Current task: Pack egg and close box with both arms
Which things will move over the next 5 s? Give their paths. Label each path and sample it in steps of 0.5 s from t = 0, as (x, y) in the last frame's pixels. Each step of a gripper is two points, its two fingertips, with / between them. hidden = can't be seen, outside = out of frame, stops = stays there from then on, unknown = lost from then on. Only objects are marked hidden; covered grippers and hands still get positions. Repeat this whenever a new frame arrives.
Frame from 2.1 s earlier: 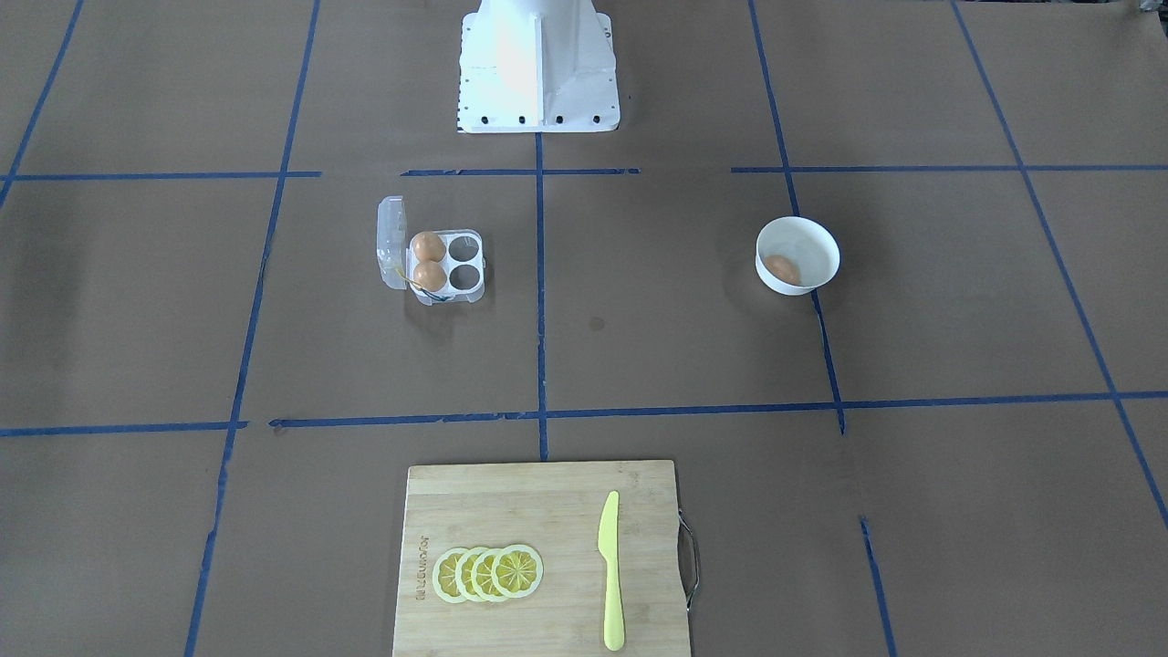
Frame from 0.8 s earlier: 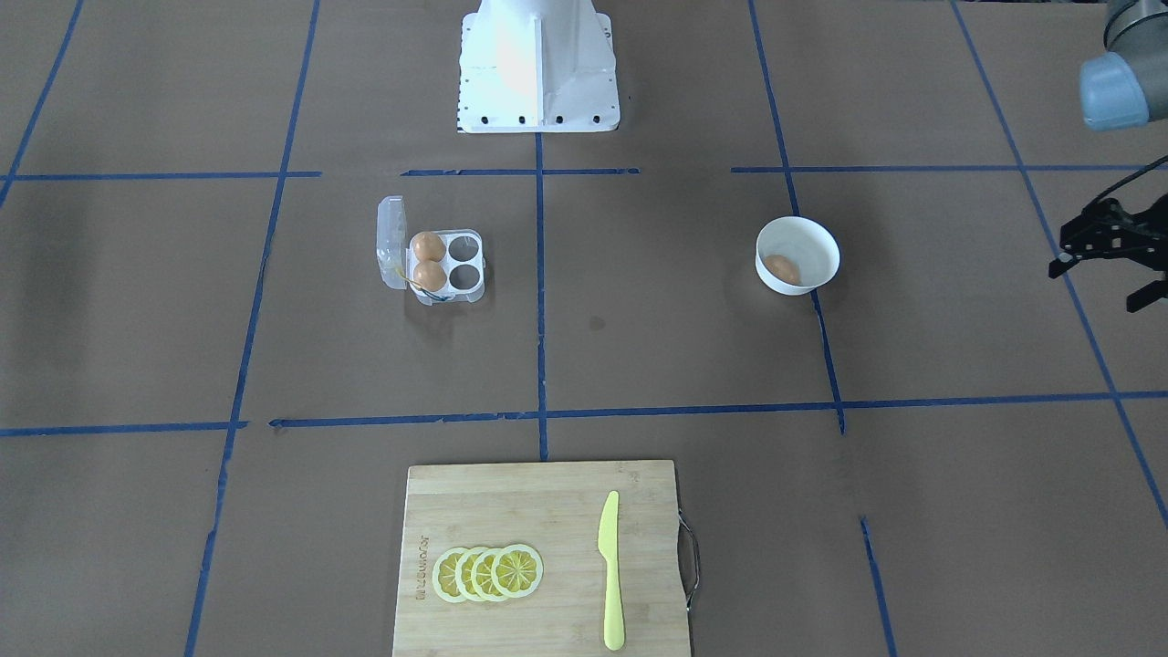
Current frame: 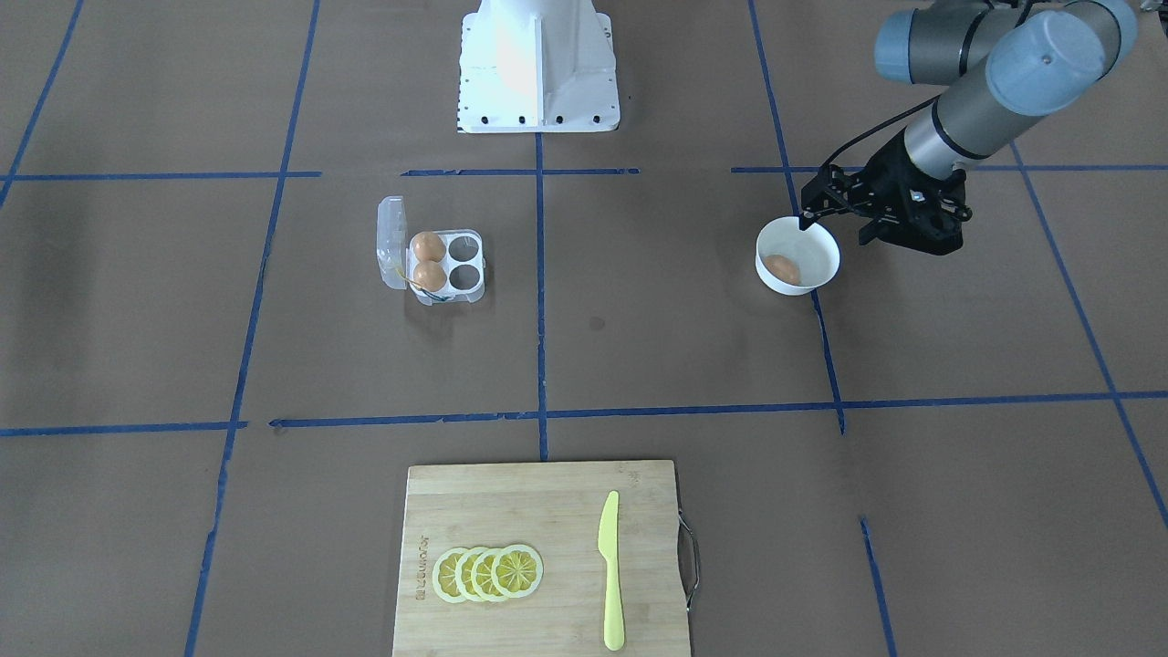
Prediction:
robot's left gripper: (859, 241)/(804, 227) (840, 252)/(787, 233) (833, 256)/(784, 241) (820, 258)/(775, 244) (813, 261)/(769, 246) (812, 268)/(768, 254) (812, 273)/(768, 258) (816, 280)/(771, 266) stops

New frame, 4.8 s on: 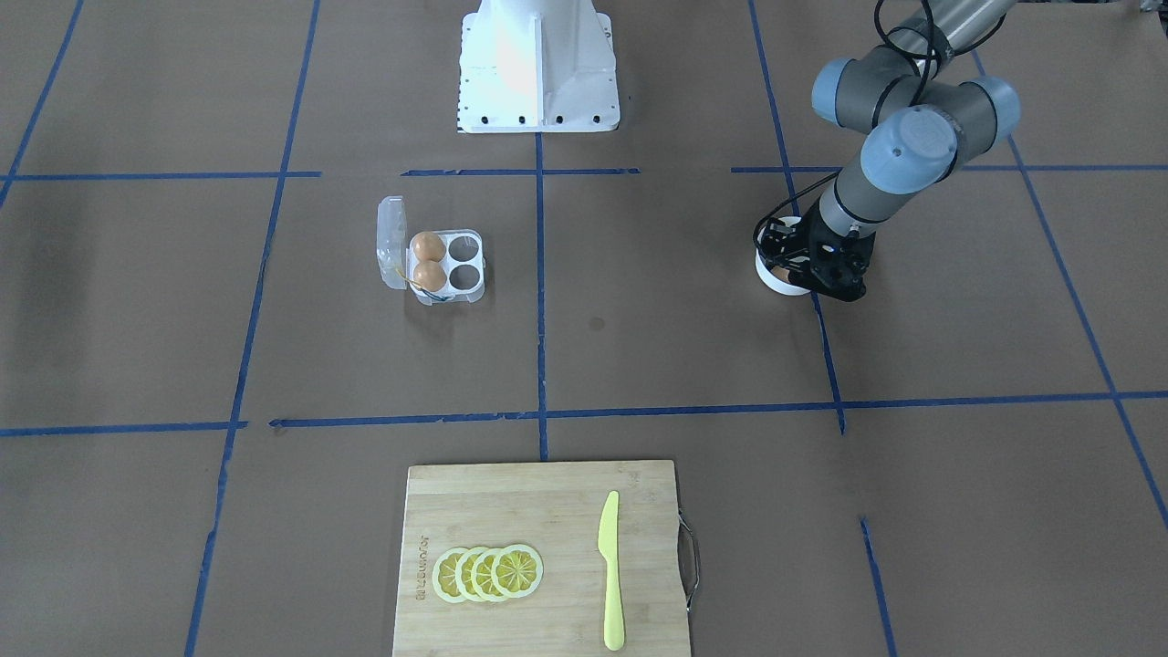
brown egg: (783, 270) (786, 272) (791, 265) (781, 259) (709, 258) (605, 240) (494, 218) (473, 218) (466, 222) (461, 226) (460, 231)
robot's left gripper: (808, 281)/(770, 269) (808, 279)/(770, 267) (812, 271)/(774, 258) (815, 265)/(775, 251) (751, 270)/(711, 253) (604, 237)/(565, 220) (508, 223)/(468, 207) (487, 223)/(447, 206) (483, 232)/(443, 214) (480, 238)/(441, 220) (481, 242)/(438, 221)

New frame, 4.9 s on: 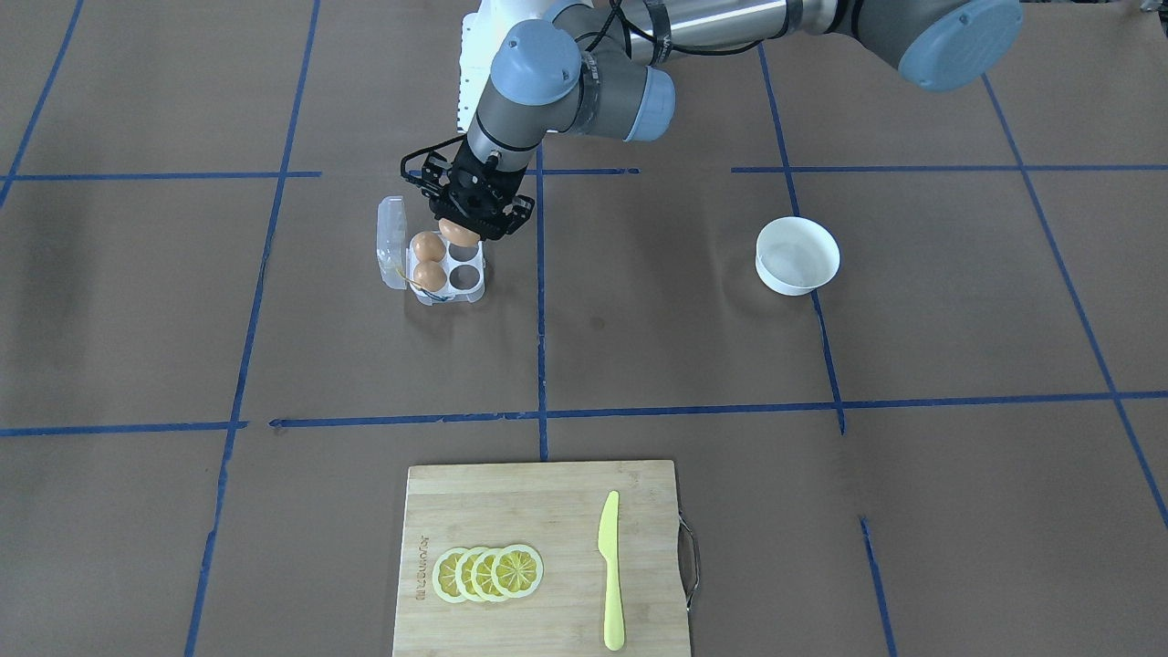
robot's left gripper: (481, 241)/(439, 221) (485, 244)/(434, 219) (531, 252)/(478, 225) (654, 298)/(600, 267) (725, 325)/(671, 292) (745, 332)/(693, 299) (759, 337)/(705, 304) (842, 348)/(786, 315) (1083, 363)/(1001, 324) outside outside
robot's right gripper: outside outside outside (155, 336)/(92, 345) (305, 289)/(248, 293) (397, 271)/(340, 272) (428, 243)/(367, 240) (299, 255)/(232, 253) (26, 315)/outside outside outside

